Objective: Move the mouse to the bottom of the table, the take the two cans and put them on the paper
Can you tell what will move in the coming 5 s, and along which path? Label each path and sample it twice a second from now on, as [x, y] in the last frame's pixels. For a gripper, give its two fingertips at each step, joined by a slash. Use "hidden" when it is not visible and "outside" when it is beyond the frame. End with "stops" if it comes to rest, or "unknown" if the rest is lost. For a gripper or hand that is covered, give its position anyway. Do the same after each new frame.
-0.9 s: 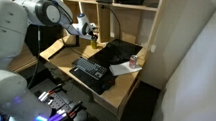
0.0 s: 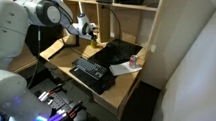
yellow can: [94, 44] [93, 44] [93, 43] [91, 40] [85, 36] [80, 41] [84, 48] [95, 50] [105, 52] [114, 53] [118, 59]
gripper: [95, 40]/[91, 39] [95, 40]/[91, 39] [94, 40]/[90, 40] [93, 37]/[88, 37] [86, 32]/[81, 32] [78, 35]/[73, 34] [83, 44]/[79, 40] [86, 45]/[83, 41] [112, 48]/[110, 44] [115, 48]/[114, 43] [118, 57]/[118, 53]

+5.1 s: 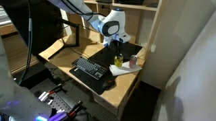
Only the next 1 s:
gripper: [119, 58]/[118, 54] [119, 62]/[119, 59] [119, 63]/[120, 59]

